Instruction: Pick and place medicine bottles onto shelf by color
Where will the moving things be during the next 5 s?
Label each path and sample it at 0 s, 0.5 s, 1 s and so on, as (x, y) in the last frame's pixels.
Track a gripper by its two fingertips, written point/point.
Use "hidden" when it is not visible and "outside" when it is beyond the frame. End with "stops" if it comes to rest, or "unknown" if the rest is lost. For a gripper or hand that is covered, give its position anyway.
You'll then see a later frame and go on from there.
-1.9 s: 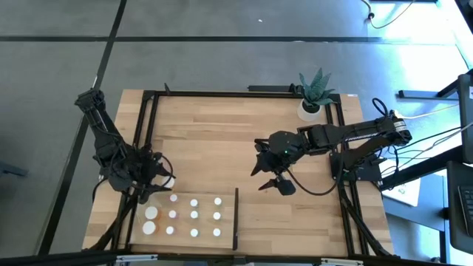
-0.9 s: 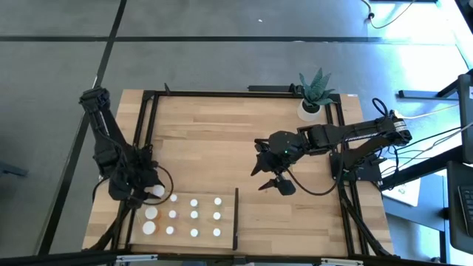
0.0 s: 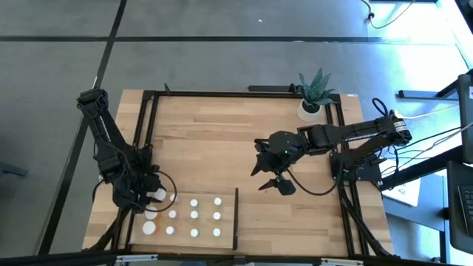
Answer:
robot's left gripper: (165, 192)/(162, 202) (165, 192)/(162, 204) (165, 196)/(160, 209) (166, 193)/(161, 206) (169, 197)/(164, 210) (169, 199)/(165, 212) (168, 197)/(164, 210) (178, 181)/(174, 196) (178, 164)/(177, 175) (172, 144)/(172, 147) (159, 130)/(159, 130)
robot's right gripper: (259, 189)/(252, 176) (259, 189)/(252, 176) (259, 189)/(252, 176) (259, 189)/(252, 176) (259, 189)/(252, 176) (259, 189)/(252, 176) (259, 190)/(252, 176) (259, 189)/(252, 176) (259, 189)/(252, 176) (258, 190)/(251, 176) (248, 182)/(245, 168)

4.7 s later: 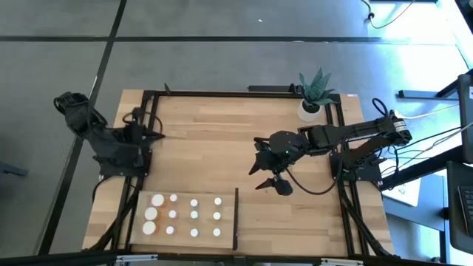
robot's left gripper: (166, 137)/(166, 138) (157, 128)/(157, 128) (161, 129)/(161, 129) (153, 118)/(153, 118) (162, 125)/(162, 125) (170, 132)/(170, 132) (179, 137)/(179, 137) (184, 142)/(184, 142) stops
robot's right gripper: (256, 188)/(250, 175) (248, 174)/(246, 164) (269, 152)/(268, 151) (284, 144)/(284, 144) (304, 136)/(304, 136) (311, 133)/(311, 133) (311, 135)/(311, 135) (302, 143)/(302, 143) (297, 158)/(297, 158) (295, 167)/(295, 167) (292, 171)/(292, 171)

